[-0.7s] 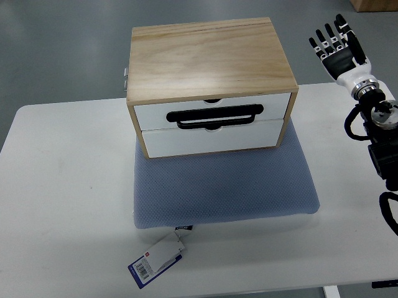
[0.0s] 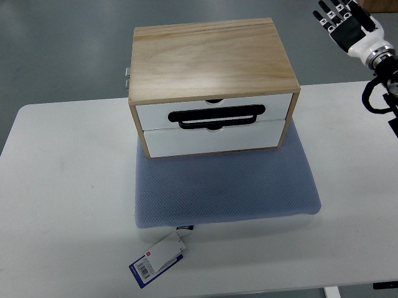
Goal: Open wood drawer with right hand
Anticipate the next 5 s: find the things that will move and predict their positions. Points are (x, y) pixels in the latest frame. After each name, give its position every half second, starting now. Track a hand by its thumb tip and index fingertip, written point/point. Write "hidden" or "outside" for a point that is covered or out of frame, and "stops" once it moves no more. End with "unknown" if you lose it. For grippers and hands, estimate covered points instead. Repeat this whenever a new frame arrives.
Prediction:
white-fronted wooden drawer with black handle: (210, 81) (210, 81) (210, 81) (210, 81) (210, 81) (210, 81) (210, 84) (212, 97) (214, 109) (215, 117) (215, 117)
right robot hand: (348, 2)/(345, 0) (295, 44)/(295, 31) (243, 86)/(246, 62) (209, 121)/(214, 91) (209, 142)/(212, 112) (221, 148)/(222, 117) (231, 155)/(232, 126) (236, 171)/(232, 144) (239, 186)/(232, 159) (239, 199)/(230, 170) (228, 153)/(219, 124)

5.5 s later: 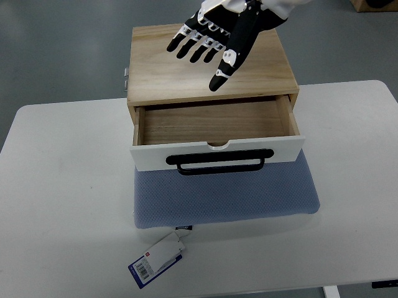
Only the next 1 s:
right robot hand: (213, 89)/(206, 61) (257, 9)/(254, 1) (328, 9)/(329, 3)

